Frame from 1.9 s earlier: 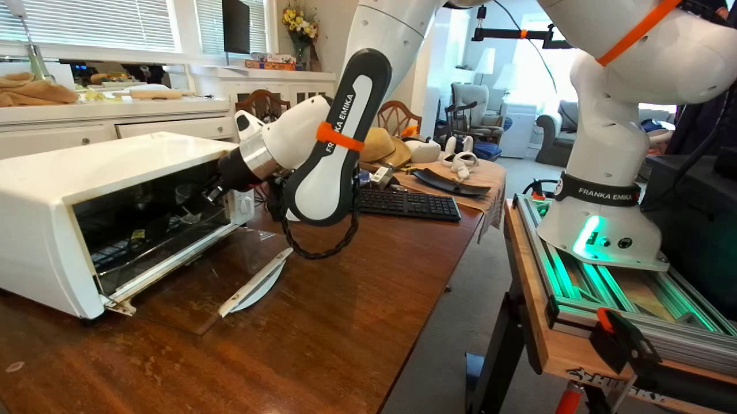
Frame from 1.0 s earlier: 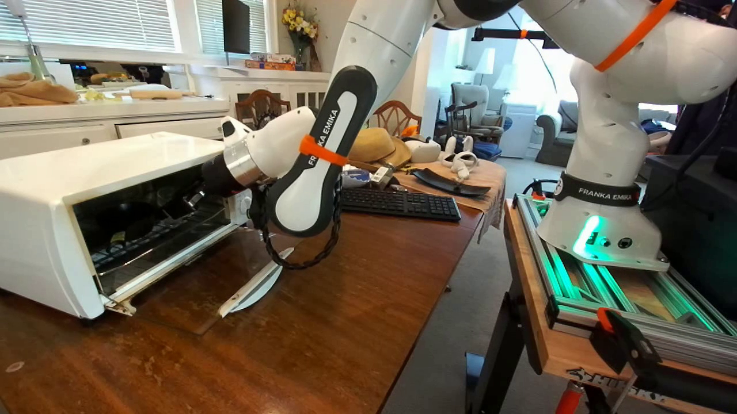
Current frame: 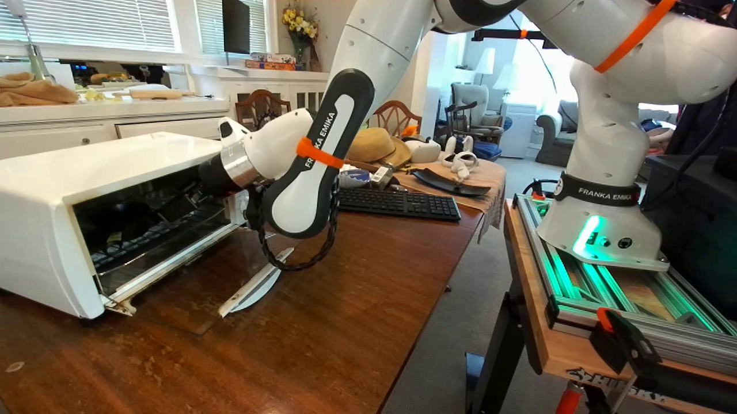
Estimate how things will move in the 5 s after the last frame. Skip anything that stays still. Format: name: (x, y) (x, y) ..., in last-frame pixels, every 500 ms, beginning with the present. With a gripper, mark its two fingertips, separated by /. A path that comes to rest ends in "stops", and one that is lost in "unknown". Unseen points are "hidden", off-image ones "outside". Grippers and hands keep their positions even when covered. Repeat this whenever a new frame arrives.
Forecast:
gripper: (177, 195)/(153, 219) (179, 200)/(156, 224) (196, 200)/(171, 224) (228, 206)/(206, 229) (281, 205)/(264, 222) (322, 215)/(317, 233) (331, 218)/(340, 237) (315, 202)/(337, 224) (307, 211)/(332, 235) (307, 215)/(334, 238) (306, 247)/(336, 261)

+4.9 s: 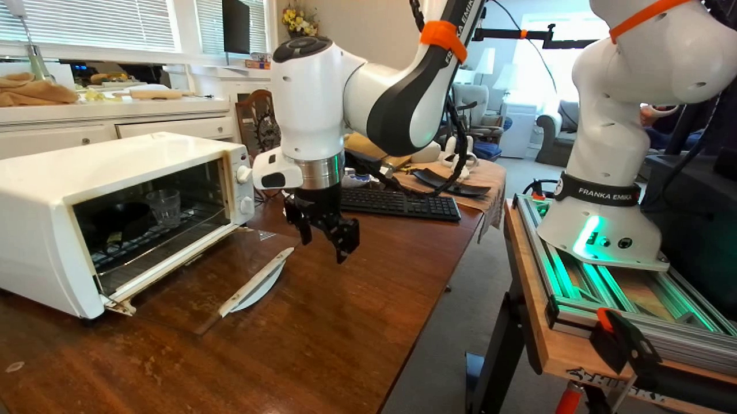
gripper: (307, 241)/(340, 258) (294, 260)/(310, 266) (288, 282)/(288, 282) (278, 281)/(278, 282) (280, 280)/(280, 280) (276, 279)/(277, 279) (272, 280)/(273, 280) (249, 264)/(250, 264) (235, 208)/(236, 208) (264, 238)/(264, 238) (282, 266)/(283, 266)

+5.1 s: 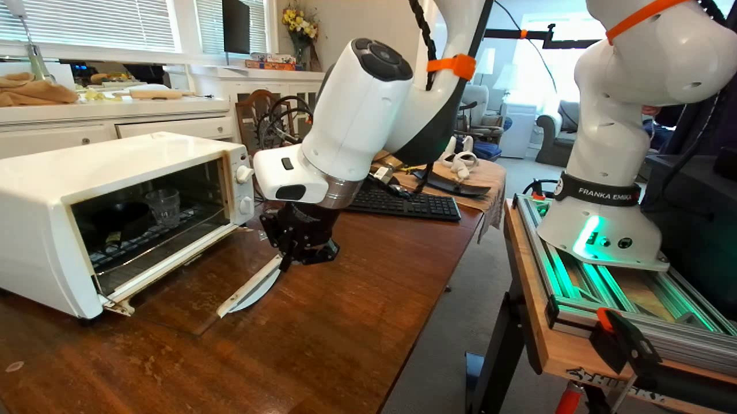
glass oven door with white handle: (208, 275) (208, 275) (208, 275) (207, 275) (202, 274) (191, 264) (186, 256) (191, 271) (193, 277) stops
gripper: (283, 267)/(284, 267) (281, 266)/(281, 266) (279, 274)/(279, 274) (270, 280)/(271, 281) (265, 280)/(265, 280) (244, 261)/(244, 261) (216, 205)/(217, 205) (218, 183)/(218, 184) (265, 243)/(266, 243) (281, 276)/(282, 276) (293, 279)/(294, 279)

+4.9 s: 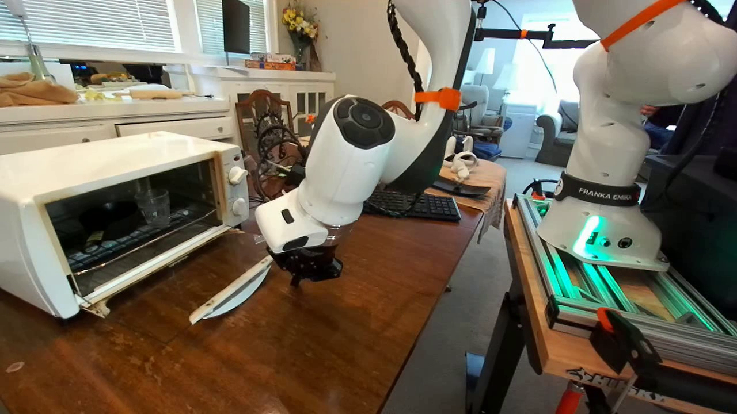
gripper: (293, 281)/(294, 281) (298, 253)/(299, 253) (299, 244)/(299, 244) (295, 244)/(295, 244) (278, 225)/(278, 225) (282, 210)/(282, 211) (306, 226)/(306, 227) (302, 224)/(302, 225) (298, 234)/(298, 234) (301, 245)/(301, 246) (294, 254)/(294, 254)

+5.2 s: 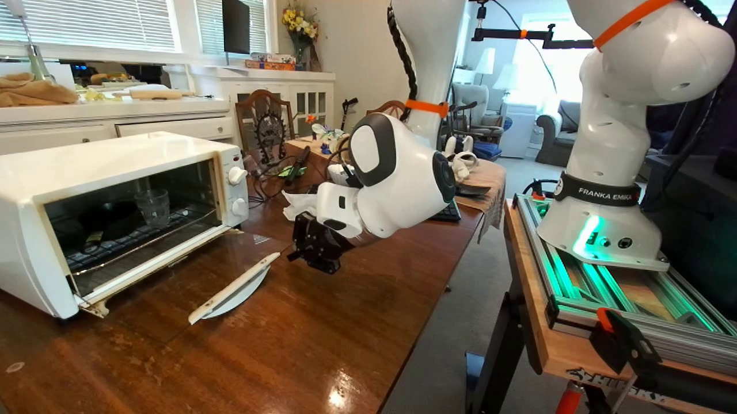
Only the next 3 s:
glass oven door with white handle: (193, 277) (193, 277) (188, 267) (182, 256) (167, 243) (151, 230) (138, 219)
gripper: (290, 257)/(290, 257) (283, 255)/(283, 256) (279, 252)/(279, 252) (260, 221)/(260, 221) (257, 172)/(258, 172) (255, 152)/(255, 152) (259, 193)/(259, 193)

